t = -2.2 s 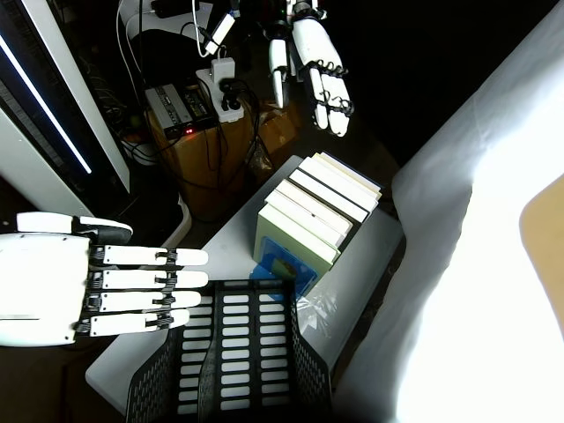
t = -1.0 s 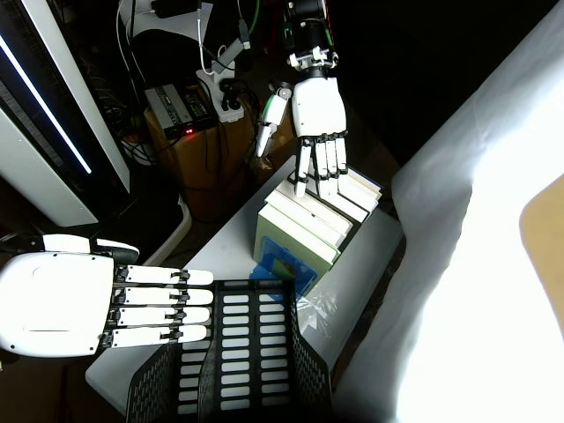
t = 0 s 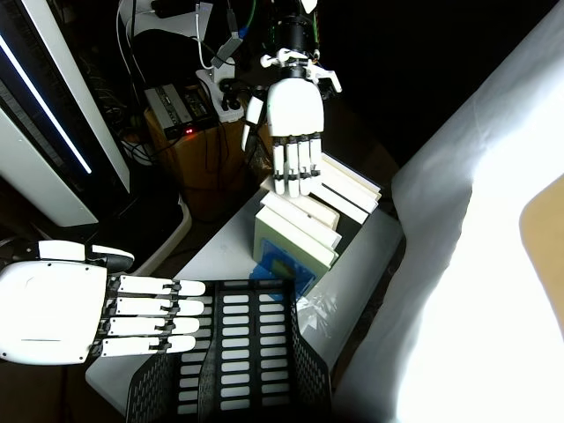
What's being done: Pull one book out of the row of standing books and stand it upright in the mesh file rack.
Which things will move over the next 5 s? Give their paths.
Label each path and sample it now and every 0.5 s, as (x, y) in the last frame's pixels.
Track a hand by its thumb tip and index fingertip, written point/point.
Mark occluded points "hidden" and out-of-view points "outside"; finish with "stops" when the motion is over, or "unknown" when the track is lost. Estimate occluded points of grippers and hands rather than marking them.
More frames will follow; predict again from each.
beige book: (297, 219) (287, 213) (275, 207) stops
left robot hand: (133, 259)/(204, 288) (131, 262)/(202, 292) (130, 265)/(200, 295) (138, 245)/(210, 261) (146, 224)/(219, 226) (173, 205)/(235, 191) (210, 196)/(254, 176) (235, 187)/(277, 170) (242, 177)/(294, 160) (241, 179)/(295, 160) (240, 181)/(297, 159)
right robot hand: (244, 149)/(279, 193) (229, 137)/(263, 186) (212, 124)/(241, 180) (234, 111)/(276, 156) (256, 99)/(310, 133) (280, 89)/(342, 110) (301, 86)/(363, 96) (318, 85)/(375, 88) (325, 81)/(381, 80) (332, 73)/(385, 70) (339, 64)/(389, 60)

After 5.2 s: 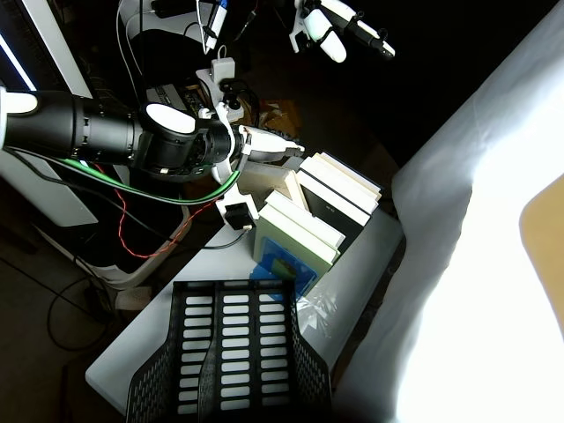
beige book: (275, 206) (275, 207) (276, 208) (274, 208) (272, 209) (274, 203) (278, 196) (282, 193) (285, 190) (305, 180) (331, 161)
left robot hand: (240, 182)/(298, 159) (240, 186)/(292, 164) (240, 189)/(285, 169) (242, 190)/(282, 174) (244, 192)/(279, 179) (243, 185)/(279, 170) (242, 177)/(283, 160) (245, 173)/(293, 159) (250, 170)/(293, 161) (269, 167)/(317, 151) (293, 150)/(347, 129)
right robot hand: (342, 61)/(390, 56) (342, 58)/(391, 55) (343, 55)/(391, 53) (341, 53)/(390, 50) (340, 51)/(389, 48) (340, 49)/(390, 45) (341, 47)/(392, 43) (341, 48)/(393, 44) (341, 52)/(395, 50) (341, 55)/(395, 55) (340, 57)/(394, 57)

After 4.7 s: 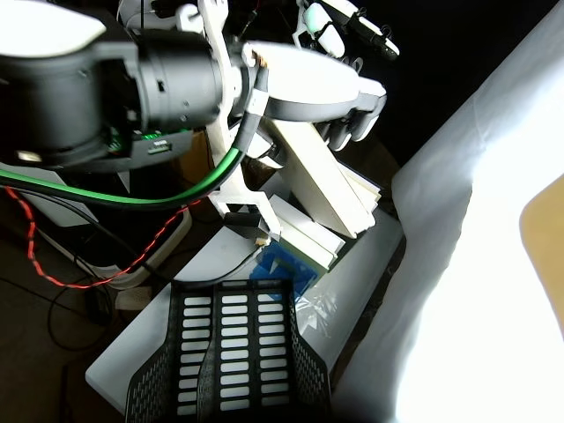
beige book: (317, 174) (340, 152) (371, 151) (401, 150) (308, 249) (268, 300) (267, 314) (263, 327) (260, 336) (259, 340) (265, 343)
left robot hand: (280, 165)/(333, 144) (302, 140)/(357, 119) (313, 138)/(388, 99) (324, 137)/(419, 79) (250, 223)/(339, 192) (225, 269)/(290, 256) (227, 282)/(285, 268) (224, 293)/(282, 277) (224, 302)/(278, 291) (229, 308)/(278, 308) (238, 308)/(282, 314)
right robot hand: (340, 56)/(395, 56) (339, 57)/(394, 58) (338, 60)/(393, 61) (336, 63)/(392, 63) (334, 66)/(391, 65) (333, 67)/(389, 66) stops

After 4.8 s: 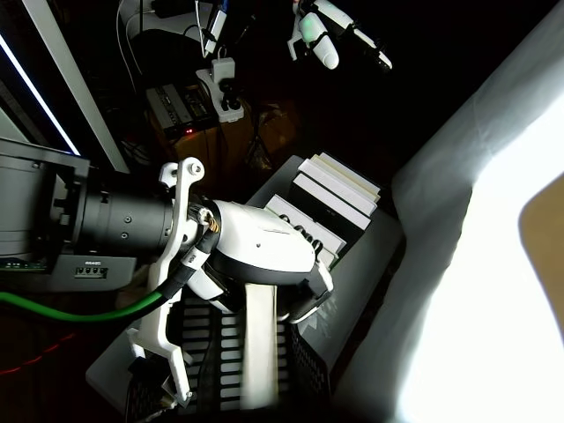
beige book: (259, 344) (270, 342) (267, 343) (257, 352) (245, 362) (241, 370) (242, 371) (242, 368) (241, 367) (246, 359) (265, 328)
left robot hand: (232, 311)/(280, 315) (242, 306)/(284, 312) (240, 310)/(282, 315) (231, 323)/(272, 329) (219, 337)/(262, 345) (215, 345)/(258, 354) (217, 347)/(259, 356) (218, 343)/(258, 351) (216, 342)/(259, 350) (213, 324)/(281, 334) (207, 329)/(301, 320)

